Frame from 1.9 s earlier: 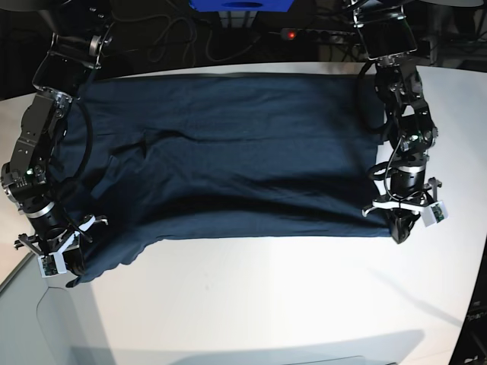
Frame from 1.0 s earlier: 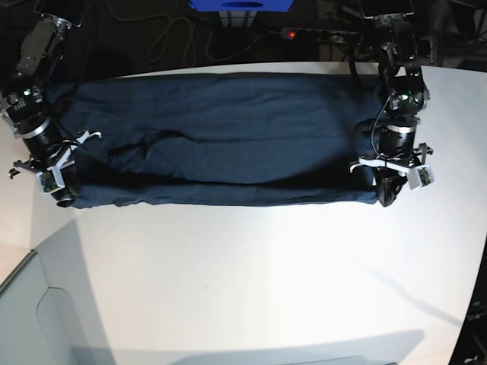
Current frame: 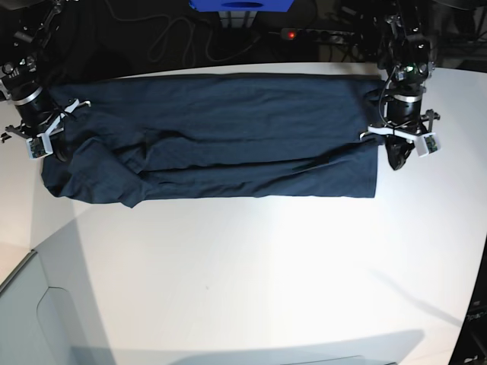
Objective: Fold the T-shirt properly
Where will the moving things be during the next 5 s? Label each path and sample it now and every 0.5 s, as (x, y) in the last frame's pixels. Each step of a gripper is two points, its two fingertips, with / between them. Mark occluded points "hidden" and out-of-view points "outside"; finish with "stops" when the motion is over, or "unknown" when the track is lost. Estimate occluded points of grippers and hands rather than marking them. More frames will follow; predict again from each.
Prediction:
left gripper: (59, 160)/(65, 158) (64, 159)/(85, 150) (68, 160)/(94, 149) (71, 166)/(87, 159) (73, 172)/(80, 170) (73, 172)/(80, 170) (73, 172)/(80, 170) (73, 170)/(80, 168) (72, 154)/(79, 152) (70, 142)/(77, 140) (68, 132)/(75, 130)
right gripper: (394, 169)/(399, 169) (392, 167)/(397, 167) (389, 166)/(395, 166) (384, 166)/(394, 163) (378, 166)/(393, 160) (362, 162)/(382, 156) (357, 163)/(374, 159) (371, 172)/(375, 171) (378, 165)/(382, 165) (381, 159)/(386, 158) (382, 153)/(387, 152)

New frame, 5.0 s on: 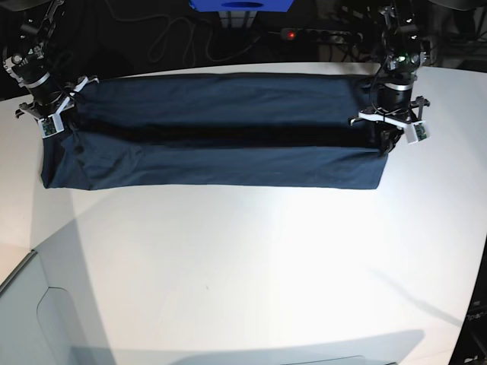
left gripper: (68, 132)/(75, 130) (67, 134)/(74, 132) (66, 136)/(73, 134) (66, 135)/(73, 133) (66, 134)/(74, 131) (65, 133)/(74, 130) (34, 148)/(65, 137) (55, 179)/(84, 179) (73, 156)/(83, 152) (68, 128)/(77, 124) (65, 157)/(91, 146)
right gripper: (382, 153)/(387, 152) (378, 149)/(383, 148) (377, 138)/(382, 137) (377, 136)/(382, 135) (376, 134)/(381, 133) (376, 132)/(381, 131) (371, 135)/(392, 131) (374, 143)/(396, 138) (373, 140)/(394, 135) (392, 147)/(412, 141) (392, 148)/(412, 142)

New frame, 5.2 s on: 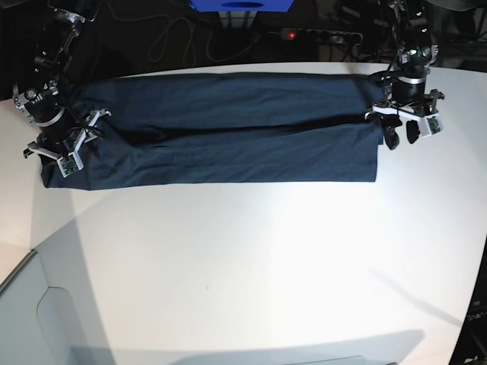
dark blue T-shirt: (211, 129) (211, 129) (210, 129) (210, 129) (210, 129) (210, 129) (210, 129) (210, 131) (217, 127) (204, 131) (179, 131)
left gripper: (64, 169)/(97, 155) (84, 151)/(93, 147) (82, 141)/(90, 137) (80, 149)/(99, 141) (78, 162)/(111, 149) (83, 157)/(112, 143) (84, 156)/(112, 141) (84, 156)/(112, 141) (85, 156)/(113, 141) (94, 157)/(122, 143) (94, 157)/(122, 143)
right gripper: (392, 148)/(412, 142) (391, 146)/(411, 140) (390, 143)/(410, 137) (390, 142)/(410, 136) (390, 142)/(411, 137) (375, 138)/(401, 131) (373, 134)/(395, 127) (377, 142)/(381, 141) (390, 135)/(395, 134) (352, 163)/(357, 162) (244, 152)/(250, 154)

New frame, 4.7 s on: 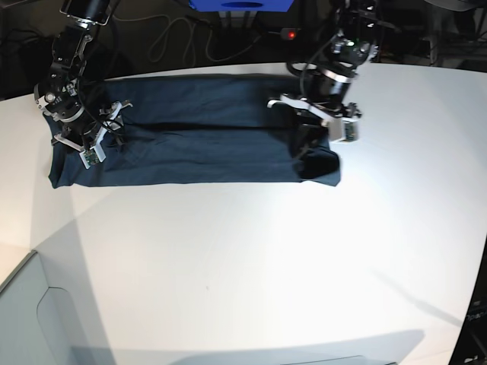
dark blue T-shirt: (189, 131) (172, 131) (167, 131) (164, 131) (164, 131) (164, 132) (164, 132) (165, 132) (166, 131) (169, 131) (173, 134)
left gripper: (94, 157)/(122, 143) (94, 157)/(122, 143) (94, 157)/(122, 143) (93, 158)/(121, 143) (93, 158)/(120, 144) (91, 158)/(119, 144) (91, 159)/(118, 145) (44, 169)/(84, 157) (37, 159)/(74, 150) (33, 154)/(70, 148) (53, 158)/(76, 153)
right gripper: (296, 156)/(301, 157) (210, 149)/(215, 152) (182, 145)/(188, 148) (170, 147)/(176, 150) (152, 135)/(167, 144) (189, 124)/(213, 138) (144, 104)/(159, 121) (138, 87)/(155, 114) (233, 120)/(254, 135) (293, 145)/(316, 151) (295, 138)/(319, 141)

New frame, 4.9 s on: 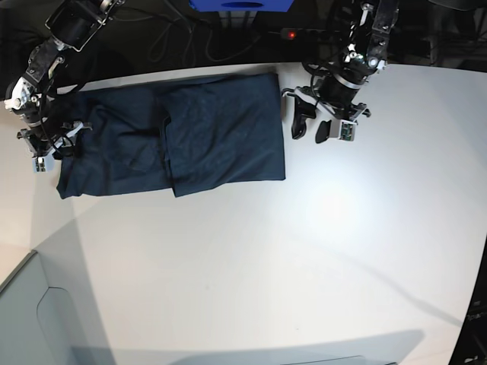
dark blue T-shirt: (174, 134) (172, 133) (171, 133) (171, 133) (171, 133) (171, 133) (171, 133) (165, 134) (176, 134) (196, 135) (211, 136)
left gripper: (52, 158)/(78, 153) (57, 155)/(71, 152) (51, 157)/(68, 154) (41, 160)/(67, 157) (32, 163)/(65, 160) (39, 161)/(70, 158) (50, 159)/(77, 155) (61, 157)/(70, 154) (104, 169)/(112, 165) (181, 168)/(189, 164) (240, 164)/(246, 159)
right gripper: (295, 138)/(319, 141) (295, 137)/(319, 141) (295, 136)/(319, 140) (296, 135)/(319, 139) (296, 134)/(319, 138) (296, 134)/(319, 138) (296, 135)/(319, 138) (289, 138)/(312, 142) (277, 140)/(300, 144) (273, 139)/(296, 143) (273, 139)/(296, 143)

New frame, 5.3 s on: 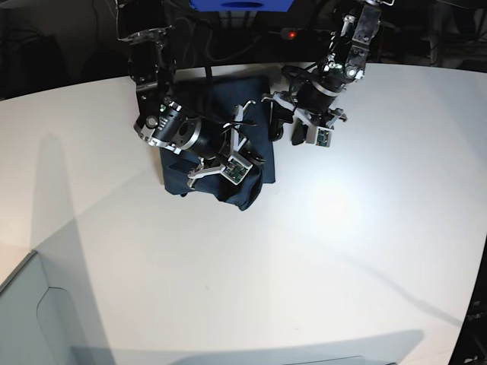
left gripper: (255, 167)/(261, 161) (253, 163)/(260, 158) (200, 172)/(235, 159) (148, 181)/(210, 160) (169, 144)/(233, 117) (187, 134)/(248, 97) (203, 129)/(260, 90) (219, 124)/(271, 83) (239, 114)/(276, 84) (256, 105)/(272, 93) (259, 106)/(269, 100)
right gripper: (273, 139)/(296, 144) (274, 143)/(297, 148) (288, 142)/(311, 145) (302, 140)/(325, 142) (345, 150)/(368, 149) (354, 150)/(377, 149) (358, 149)/(381, 147) (364, 148)/(386, 146) stops

